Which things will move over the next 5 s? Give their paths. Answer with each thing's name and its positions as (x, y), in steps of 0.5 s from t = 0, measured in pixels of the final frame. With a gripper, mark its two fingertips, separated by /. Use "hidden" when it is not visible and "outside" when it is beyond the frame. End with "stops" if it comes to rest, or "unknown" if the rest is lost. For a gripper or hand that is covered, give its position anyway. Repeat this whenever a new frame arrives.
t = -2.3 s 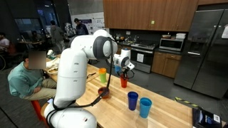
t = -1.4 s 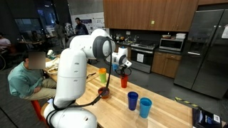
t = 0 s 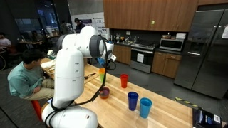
gripper: (107, 72)/(104, 67) (105, 75)/(102, 70) (104, 75)/(103, 73) (104, 73)/(103, 72) (105, 73)/(103, 70) (104, 74)/(101, 70) (106, 75)/(103, 72) (107, 75)/(104, 71) (106, 73)/(102, 70) (104, 73)/(103, 72) (103, 73)/(103, 73)

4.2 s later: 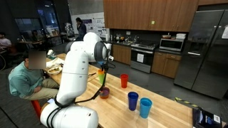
orange plastic cup: (102, 75) (100, 73) (99, 71) (99, 69) (99, 66) (101, 62) (103, 62) (107, 66) (109, 70) (109, 74) (109, 77)
gripper: (105, 73)/(102, 71) (104, 73)/(103, 73) (102, 71)/(102, 71) (100, 67)/(100, 66) (101, 63)/(100, 63) (102, 59)/(102, 59) (105, 60)/(105, 59) (109, 63)/(109, 63) (111, 68)/(111, 68) (110, 72)/(110, 72) (111, 74)/(111, 74)

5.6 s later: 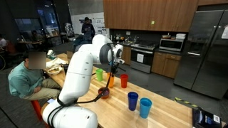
gripper: (112, 77)/(112, 77) (112, 78)/(112, 78) (113, 77)/(111, 75) (105, 66)/(100, 62) (104, 65)/(100, 62) (104, 72)/(100, 69) (103, 80)/(98, 78) (101, 88)/(97, 85) (102, 92)/(97, 90) (104, 91)/(100, 89) (104, 92)/(100, 90)

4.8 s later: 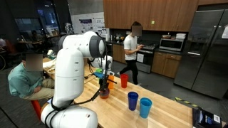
gripper: (104, 92)/(100, 89) (104, 93)/(100, 90) (102, 94)/(100, 92) (102, 92)/(102, 91) (102, 92)/(101, 90) (103, 93)/(100, 89) (101, 94)/(98, 91) (101, 95)/(98, 91) (102, 96)/(98, 91) (101, 96)/(99, 93) (101, 97)/(98, 94)

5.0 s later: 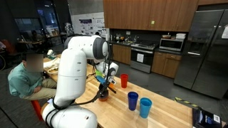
red toy strawberry: (101, 95) (101, 95) (100, 88) (101, 80) (109, 76) (118, 75) (121, 76) (123, 77) (123, 78) hidden hidden
gripper: (101, 97)/(98, 94) (101, 97)/(99, 95) (101, 90)/(99, 88) (102, 81)/(100, 79) (110, 76)/(108, 73) (118, 76)/(117, 73) (122, 77)/(121, 75) (122, 77)/(121, 75) (122, 77)/(120, 74) (120, 77)/(118, 73) (113, 74)/(110, 70)

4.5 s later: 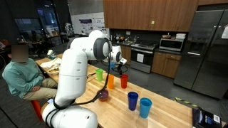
gripper: (121, 77)/(119, 73) (113, 74)/(110, 70) (104, 80)/(100, 76) (102, 89)/(97, 85) (102, 89)/(97, 85) (102, 89)/(97, 85) (103, 92)/(99, 89) (106, 95)/(101, 91) (107, 98)/(103, 94) (105, 99)/(103, 97) (104, 98)/(103, 98)

